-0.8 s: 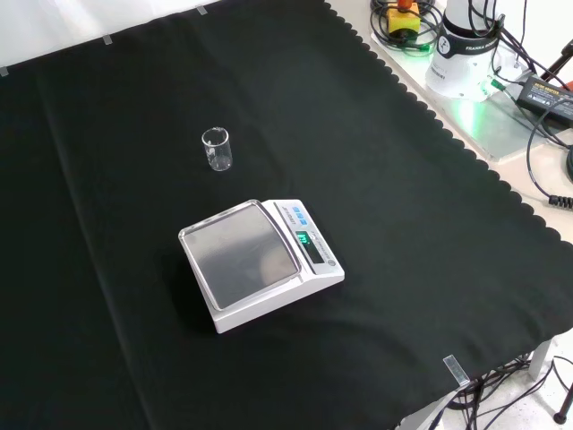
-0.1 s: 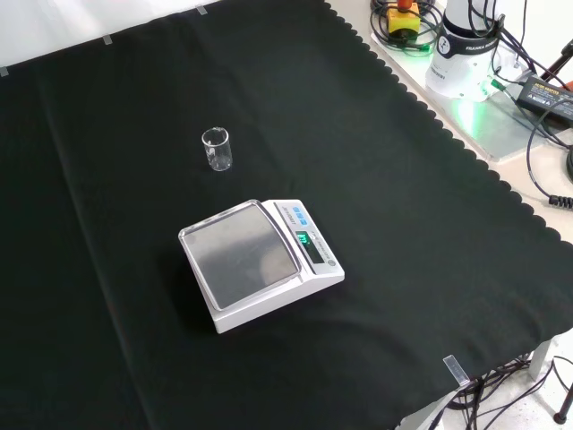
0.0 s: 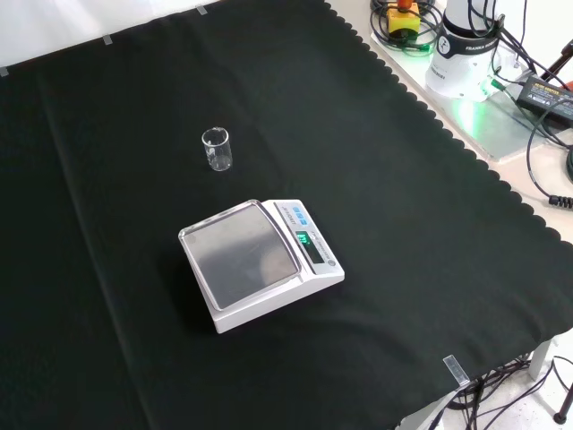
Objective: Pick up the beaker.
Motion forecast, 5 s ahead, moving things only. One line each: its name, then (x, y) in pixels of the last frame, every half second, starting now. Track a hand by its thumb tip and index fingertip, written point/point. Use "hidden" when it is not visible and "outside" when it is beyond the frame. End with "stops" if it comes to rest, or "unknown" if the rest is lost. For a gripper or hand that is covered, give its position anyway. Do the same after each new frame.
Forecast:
white and black robot hand: outside outside outside outside (239, 35)/(181, 16) (237, 58)/(180, 42) (232, 71)/(176, 56) (227, 96)/(175, 82) (224, 120)/(176, 109) (227, 138)/(179, 128) (233, 149)/(185, 141)

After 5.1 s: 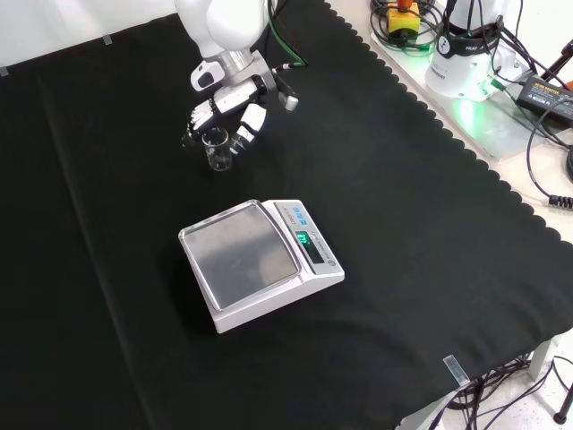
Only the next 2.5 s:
clear glass beaker: (218, 149) (220, 150) (223, 149) (224, 143) (224, 127) (238, 91)
white and black robot hand: (234, 151)/(186, 143) (236, 154)/(191, 146) (239, 152)/(201, 141) (242, 146)/(204, 132) (245, 131)/(203, 119) (262, 91)/(215, 86)

